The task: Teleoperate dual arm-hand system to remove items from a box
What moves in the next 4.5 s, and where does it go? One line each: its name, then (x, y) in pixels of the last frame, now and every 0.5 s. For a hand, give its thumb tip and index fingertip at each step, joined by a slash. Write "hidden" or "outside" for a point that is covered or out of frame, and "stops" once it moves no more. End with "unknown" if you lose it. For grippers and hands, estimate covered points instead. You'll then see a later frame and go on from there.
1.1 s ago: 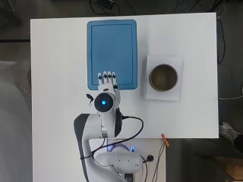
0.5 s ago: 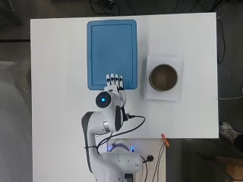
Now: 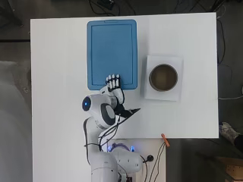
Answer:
blue plastic lid: (112, 55) (109, 34) (107, 13) (101, 13) (96, 14) stops
red and white snack packet: hidden hidden (112, 55) hidden hidden hidden (151, 80) (160, 71) (162, 64) (163, 63)
round brown container: (163, 78) (163, 78) (163, 78) (163, 78) (163, 78) (163, 78) (163, 78) (163, 76) (162, 68) (165, 63)
five-fingered robot hand: (103, 89)/(107, 77) (95, 75)/(100, 63) (88, 61)/(93, 48) (96, 56)/(101, 45) (105, 52)/(109, 43) (128, 67)/(132, 57) (155, 86)/(159, 75) (164, 76)/(168, 67) (161, 71)/(167, 60) (127, 64)/(141, 46)

